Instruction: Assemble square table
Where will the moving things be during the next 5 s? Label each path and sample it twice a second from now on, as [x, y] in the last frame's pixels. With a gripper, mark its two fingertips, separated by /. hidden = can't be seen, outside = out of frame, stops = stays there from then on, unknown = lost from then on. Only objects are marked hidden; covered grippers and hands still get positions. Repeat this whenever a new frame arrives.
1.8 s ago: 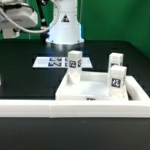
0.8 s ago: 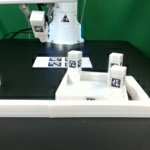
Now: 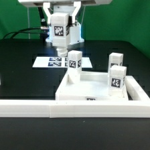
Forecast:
white tagged table leg: [60, 33] [57, 42] [61, 52] [70, 63] [72, 68] [69, 72] [68, 76] [68, 78] stops
white tagged table leg: [75, 65] [75, 65] [75, 65] [75, 65] [75, 65] [75, 65] [75, 65] [72, 65] stops
white tagged table leg: [116, 67] [116, 67] [116, 67] [116, 67] [116, 67] [116, 68] [116, 68] [113, 67] stops
gripper: [55, 25]/[69, 25] [49, 31]/[62, 31] [51, 49]/[64, 50] [67, 59]/[80, 59] [67, 58]/[79, 58] [63, 65]/[76, 65] [62, 71]/[75, 72] [60, 71]/[77, 72] [55, 71]/[82, 73] [53, 72]/[81, 73] [56, 69]/[84, 70]

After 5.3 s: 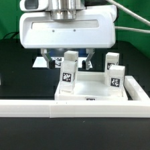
white tagged table leg: [68, 79] [68, 79] [69, 79] [69, 79] [71, 79] [76, 81] [78, 81] [79, 82] [79, 82] [79, 82] [78, 82]
white square tabletop: [91, 88] [91, 88] [91, 89] [92, 89] [91, 88] [90, 87] [90, 86] [89, 86] [89, 86] [89, 86] [95, 88]
white tagged table leg: [71, 65] [71, 65] [71, 65] [71, 65] [69, 66] [63, 67] [60, 67] [60, 67] [60, 67] [60, 67] [68, 67]
white tagged table leg: [112, 67] [112, 67] [112, 67] [112, 67] [108, 66] [100, 64] [97, 63] [96, 63] [96, 63] [96, 63] [106, 65]
white tagged table leg: [116, 82] [117, 82] [117, 82] [117, 82] [118, 81] [120, 77] [120, 76] [119, 76] [119, 76] [119, 76] [124, 79]
gripper: [53, 68]/[82, 68] [56, 67]/[84, 68] [59, 67]/[78, 68] [62, 67]/[75, 68] [62, 67]/[75, 68] [69, 68]/[75, 71] [69, 68]/[73, 72] [67, 68]/[89, 72] [65, 71]/[96, 71] [67, 73]/[90, 72] [70, 74]/[83, 74]

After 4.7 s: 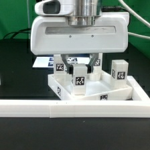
white tagged table leg: [79, 82] [78, 83] [78, 84] [79, 84] [79, 84] [79, 84] [79, 84] [79, 84] [79, 84] stops
white square tabletop: [89, 86] [99, 90] [102, 91] stops
white tagged table leg: [60, 67] [73, 67] [76, 68] stops
white tagged table leg: [96, 63] [113, 67] [117, 68] stops
white tagged table leg: [119, 76] [127, 82] [129, 84] stops
gripper: [72, 73]/[85, 72] [70, 74]/[83, 75] [73, 73]/[80, 76] [74, 73]/[77, 77] [68, 72]/[88, 78] [65, 76]/[94, 78] [71, 78]/[99, 78] [72, 77]/[85, 79] [71, 77]/[79, 80] [75, 76]/[73, 81] [77, 74]/[85, 79]

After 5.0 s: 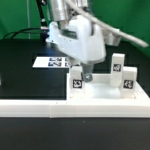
gripper: [77, 74]/[85, 79] [71, 75]/[90, 79] [66, 78]/[95, 78] [74, 78]/[86, 79] [76, 77]/[85, 80] [82, 77]/[83, 82] [83, 77]/[78, 82] [83, 77]/[76, 82] [85, 76]/[74, 84] [95, 56]/[82, 64] [94, 56]/[82, 63]

